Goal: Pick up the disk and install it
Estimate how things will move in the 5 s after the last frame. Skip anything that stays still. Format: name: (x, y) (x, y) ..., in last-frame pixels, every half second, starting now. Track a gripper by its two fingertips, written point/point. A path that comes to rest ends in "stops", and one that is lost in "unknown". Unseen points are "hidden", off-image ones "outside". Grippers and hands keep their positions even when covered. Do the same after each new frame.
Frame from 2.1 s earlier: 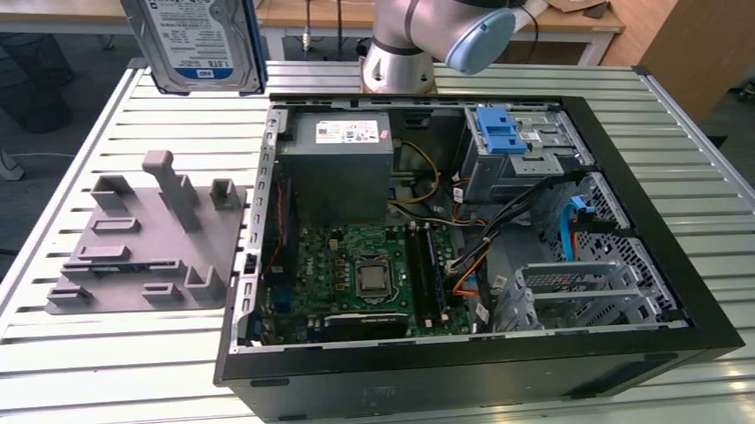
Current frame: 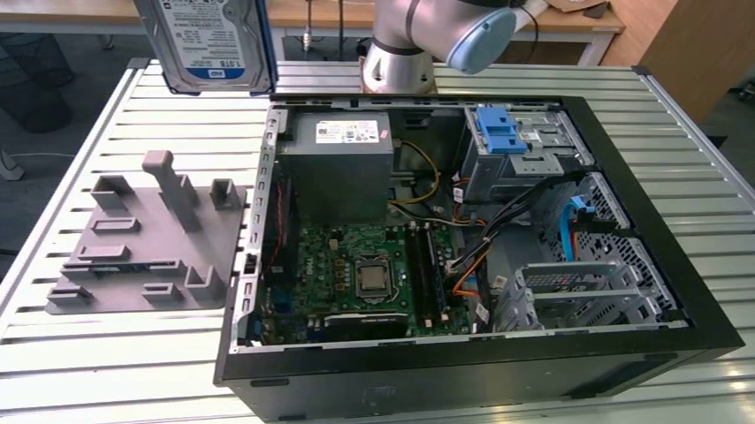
hard disk in blue caddy: (205, 18) (209, 18) (212, 18) (217, 18) (236, 19) (249, 22) (249, 26) (250, 27) (256, 28) stops

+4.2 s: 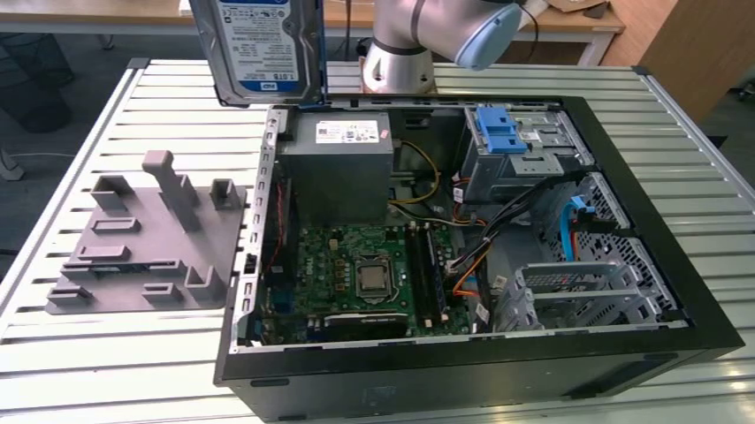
hard disk in blue caddy: (258, 28) (261, 28) (264, 28) (270, 29) (276, 29) (276, 29) (278, 30) (281, 31) (284, 32) stops
gripper: outside outside outside outside outside outside outside outside/(232, 1) outside/(239, 1) outside/(246, 2) outside/(247, 2)

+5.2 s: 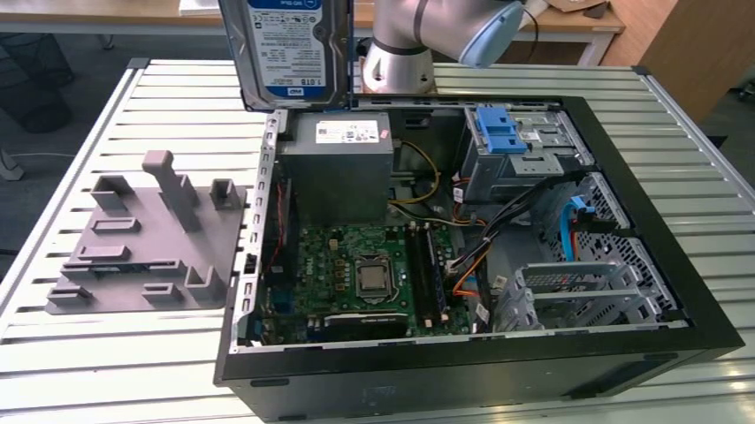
hard disk in blue caddy: (288, 33) (290, 33) (293, 33) (309, 33) (324, 33) (332, 34) (335, 36) (337, 39) (338, 41) (340, 44) (357, 46)
gripper: outside/(247, 2) outside/(247, 2) outside/(253, 2) outside/(268, 2) outside/(288, 3) outside/(295, 3) outside/(295, 3) outside/(295, 8) outside/(294, 13) outside/(304, 15) (330, 0)/(329, 16)

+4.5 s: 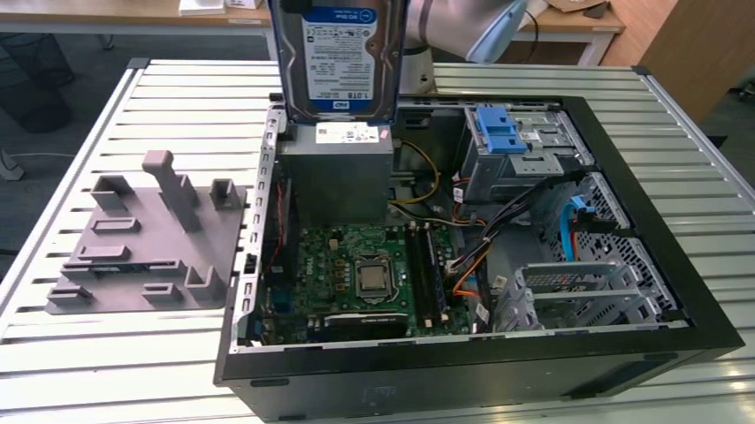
hard disk in blue caddy: (340, 44) (357, 46) (375, 48) (393, 50) (397, 52) (397, 53) (398, 53) (398, 55) (400, 58) (401, 62) (403, 70)
gripper: outside/(304, 15) (330, 0)/(329, 16) (355, 1)/(356, 17) (361, 7)/(363, 22) (362, 10)/(363, 26) (362, 10)/(364, 26) (362, 10)/(364, 26) (363, 10)/(364, 26) (363, 14)/(365, 30) (364, 18)/(365, 35) (364, 24)/(366, 42)

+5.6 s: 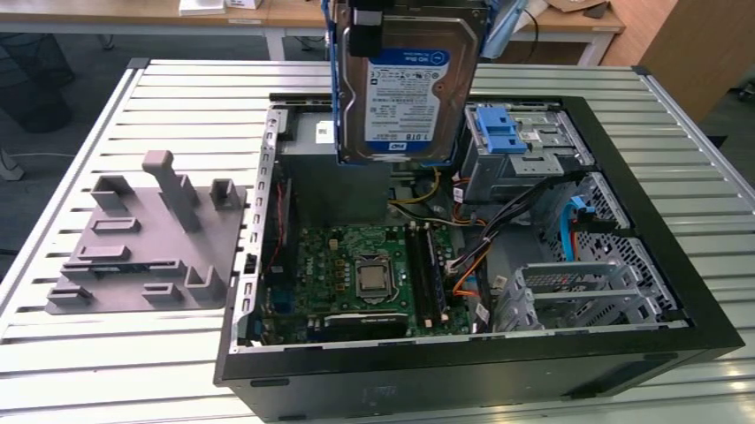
hard disk in blue caddy: (406, 80) (420, 85) (434, 90) (443, 99) (446, 107) (447, 110) (448, 111) (448, 112) (450, 117) (452, 126) (466, 130)
gripper: (366, 37)/(368, 56) (384, 39)/(387, 58) (400, 43)/(403, 63) (402, 55)/(406, 76) (405, 66)/(409, 88) (405, 66)/(409, 89) (405, 67)/(409, 90) (405, 67)/(410, 90) (406, 72)/(411, 95) (408, 82)/(413, 106) (420, 86)/(426, 111)

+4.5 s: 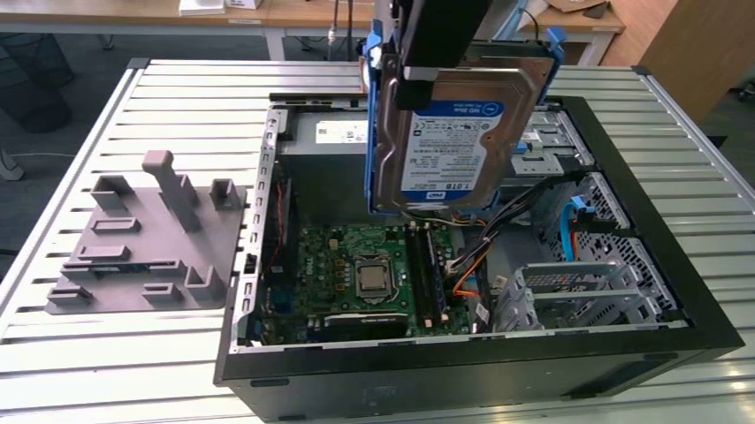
hard disk in blue caddy: (452, 126) (466, 130) (476, 137) (485, 147) (501, 156) (516, 161) (531, 163) (545, 165) (557, 167) stops
gripper: (408, 82)/(413, 106) (420, 86)/(426, 111) (431, 91)/(438, 116) (435, 104)/(442, 132) (449, 115)/(457, 143) (481, 119)/(492, 147) (512, 123)/(524, 151) (517, 124)/(529, 152) (517, 125)/(529, 153) (517, 126)/(529, 154) (518, 132)/(531, 160)

